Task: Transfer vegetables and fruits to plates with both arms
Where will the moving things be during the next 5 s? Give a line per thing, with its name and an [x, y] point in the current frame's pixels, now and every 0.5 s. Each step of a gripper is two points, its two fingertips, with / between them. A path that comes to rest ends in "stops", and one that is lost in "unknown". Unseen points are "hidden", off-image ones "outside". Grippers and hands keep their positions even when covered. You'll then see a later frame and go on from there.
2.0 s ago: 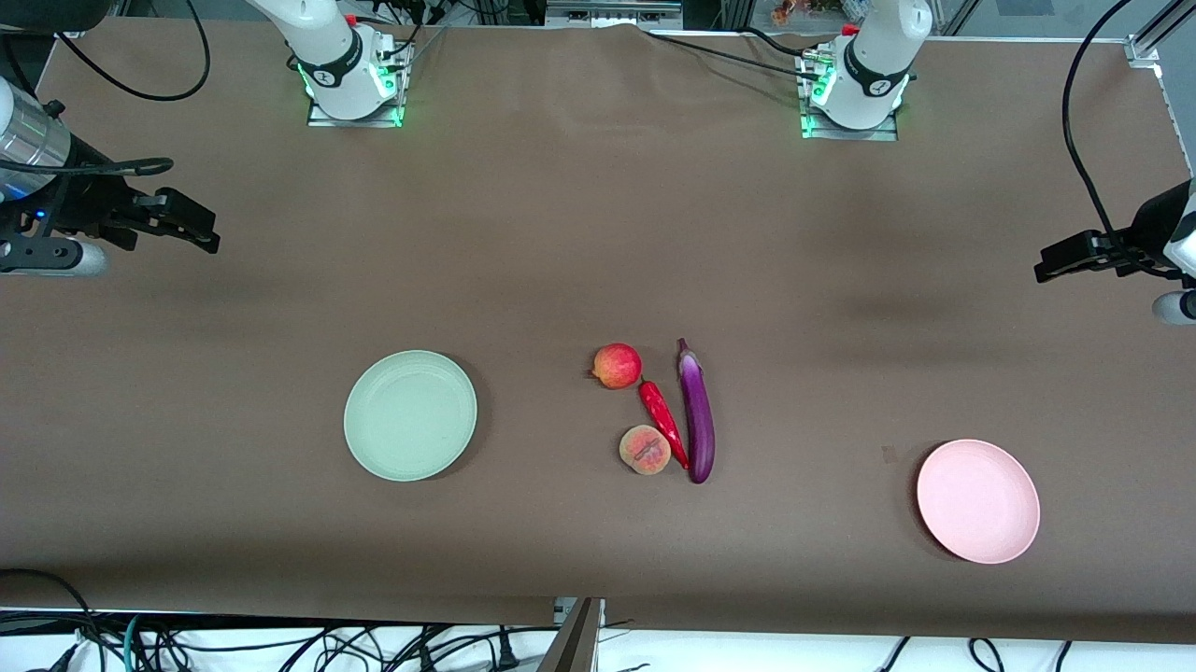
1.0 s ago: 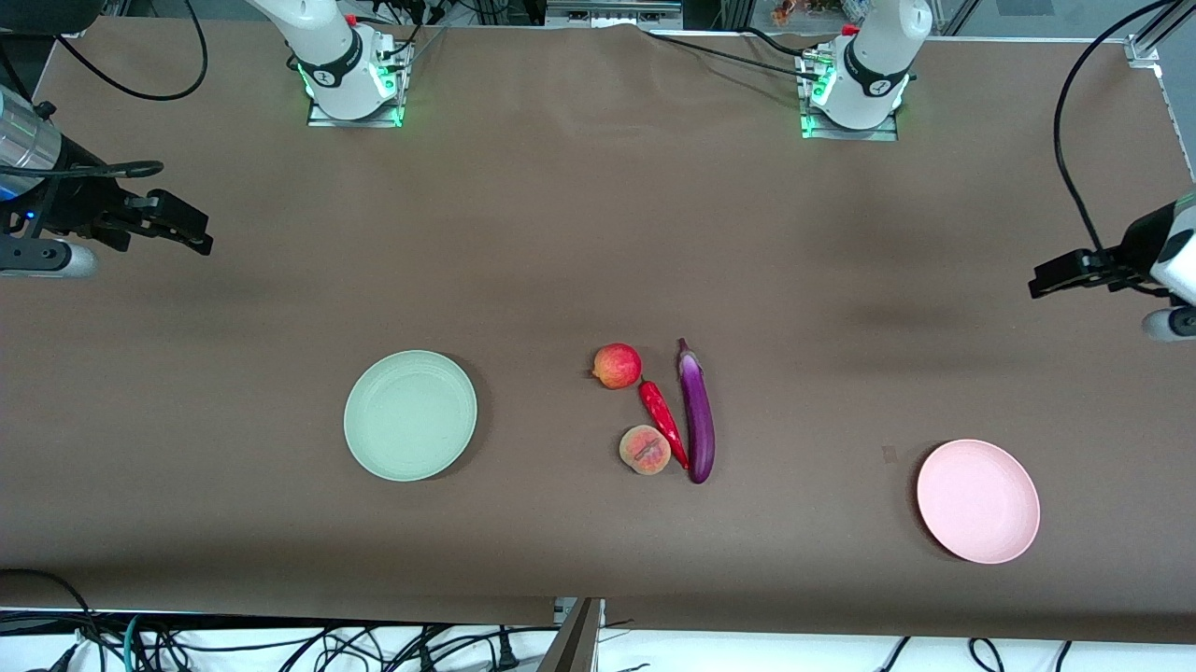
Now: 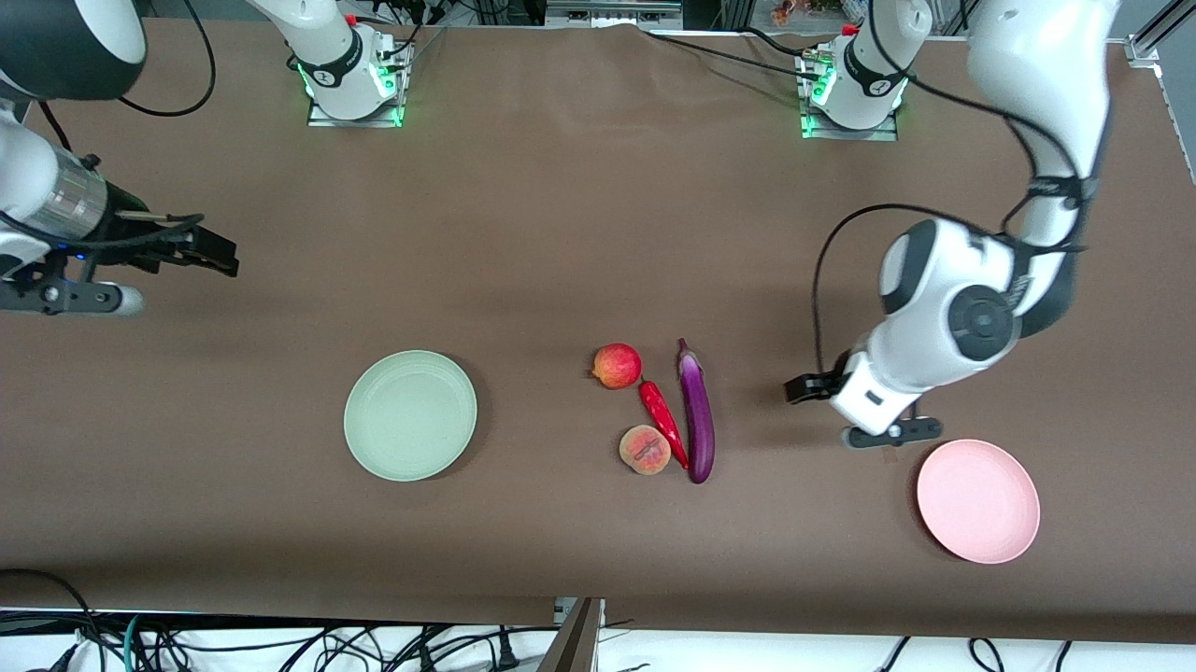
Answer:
purple eggplant: [697, 413] [697, 413] [697, 413] [740, 432] [785, 452] [907, 474] [963, 475] [996, 476] stops
red pomegranate: [617, 366] [617, 366] [617, 366] [617, 366] [617, 366] [617, 363] [618, 354] [618, 349] [615, 347] [624, 336] [622, 336]
robot's left gripper: [795, 398]/[850, 391] [710, 408]/[759, 401] [693, 420]/[741, 415] [691, 418]/[716, 415] [747, 448]/[768, 446] [928, 476]/[952, 477] [989, 477]/[1013, 477] [982, 480]/[1006, 480] [977, 486]/[1034, 486] [926, 485]/[979, 481] [822, 470]/[869, 456]
robot's right gripper: [160, 267]/[232, 270] [233, 308]/[299, 308] [406, 369]/[463, 373] [555, 392]/[594, 419] [602, 365]/[632, 399] [597, 362]/[626, 396] [594, 347]/[625, 380] [598, 336]/[631, 367] [597, 337]/[631, 367] [601, 323]/[638, 351] [599, 326]/[636, 352]

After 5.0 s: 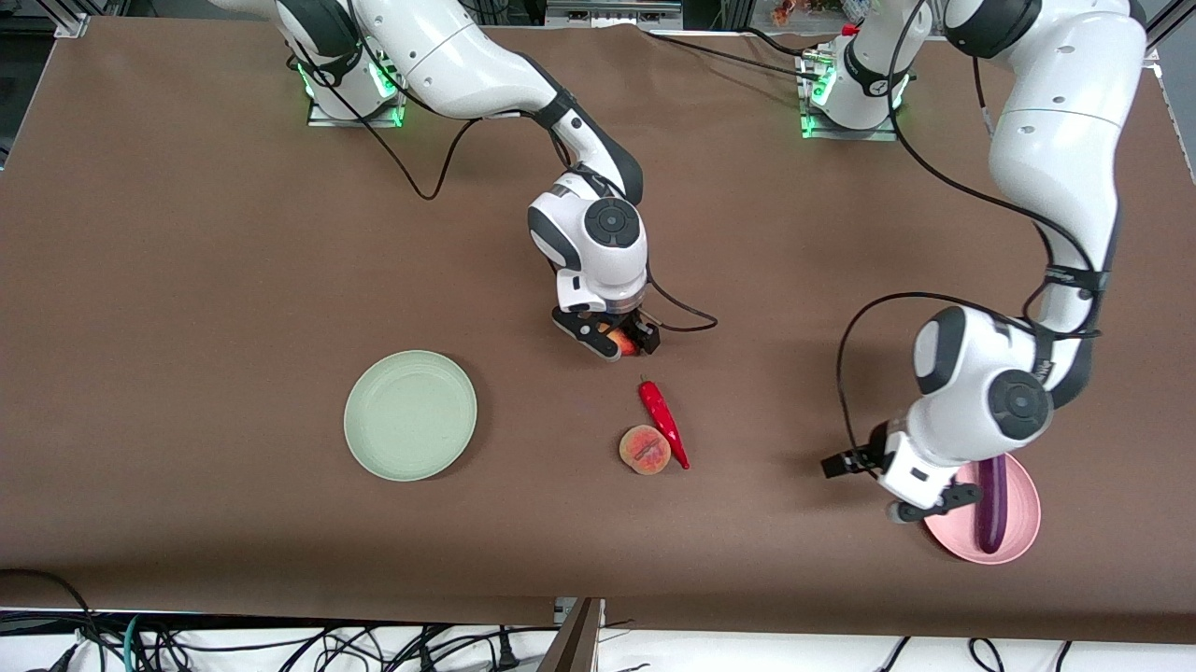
red pomegranate: [624, 336] [575, 332] [585, 297] [610, 287] [630, 282] [624, 284] [612, 294] [527, 328] [405, 378] [400, 421] [403, 421]
red chili pepper: [663, 422] [663, 422] [663, 422] [663, 422] [663, 422] [664, 422] [686, 435] [763, 471] [894, 496] [954, 495] [964, 498]
robot's left gripper: [826, 471]/[874, 458] [771, 456]/[818, 442] [678, 418]/[725, 402] [648, 411]/[693, 393] [638, 411]/[680, 393] [640, 412]/[673, 399] [661, 421]/[675, 415] [749, 460]/[765, 455] [887, 481]/[906, 480] [942, 477]/[961, 478] [956, 487]/[975, 488]
robot's right gripper: [600, 325]/[637, 351] [535, 342]/[569, 365] [534, 341]/[553, 353] [570, 289]/[611, 317] [590, 269]/[627, 299] [607, 264]/[642, 295] [607, 275]/[638, 301] [499, 312]/[539, 335] [373, 375]/[419, 389] [376, 404]/[426, 418] [490, 379]/[537, 402]

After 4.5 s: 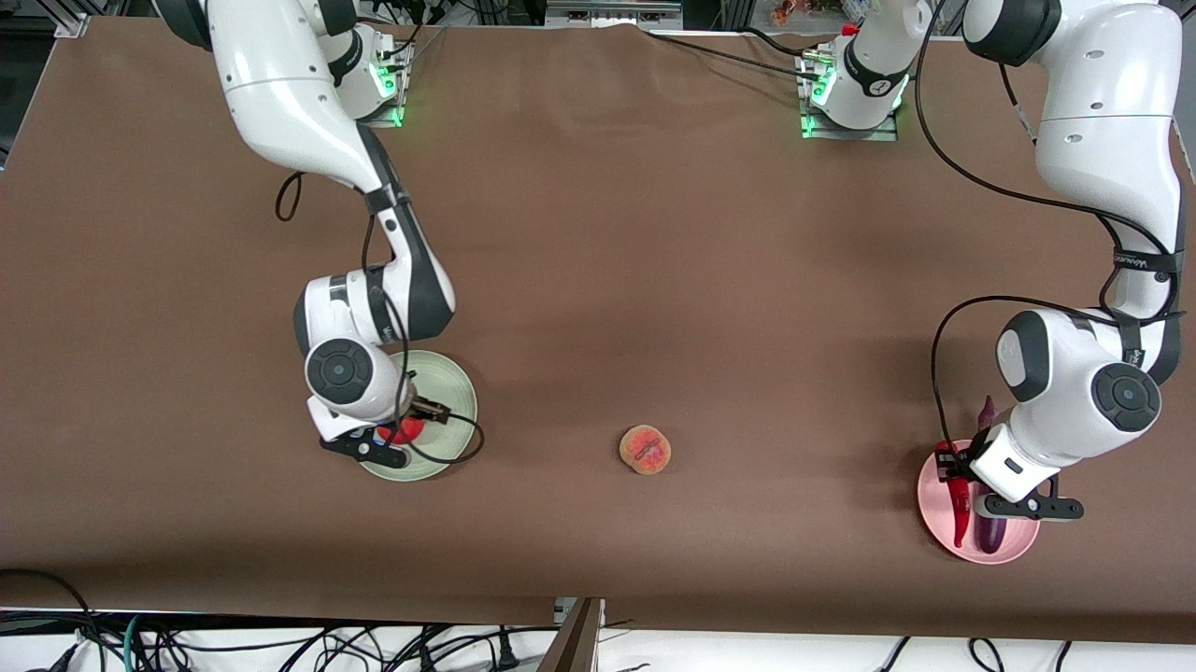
red pomegranate: [400, 424] [403, 421] [406, 419] [409, 416] [409, 411] [410, 412] [412, 413] [416, 412] [403, 392] [394, 375] [398, 372]
red chili pepper: [959, 495] [964, 498] [970, 502] [975, 508] [965, 531] stops
pink-yellow peach: [645, 450] [645, 450] [645, 450] [645, 450] [646, 450] [649, 450] [618, 453] [501, 452] [417, 436] [407, 432] [402, 444]
robot's left gripper: [942, 477]/[961, 478] [957, 487]/[976, 488] [958, 492]/[977, 492] [959, 491]/[977, 491] [951, 497]/[1001, 494] [956, 476]/[1009, 473] [992, 394]/[1057, 388] [1045, 327]/[1122, 321] [1018, 286]/[1093, 282] stops
robot's right gripper: [379, 402]/[429, 416] [501, 381]/[549, 403] [593, 408]/[638, 421] [604, 432]/[647, 442] [608, 437]/[648, 445] [626, 441]/[650, 446] [611, 442]/[636, 449] [466, 453]/[494, 459] [381, 430]/[408, 434] [374, 420]/[418, 426] [312, 396]/[368, 403]

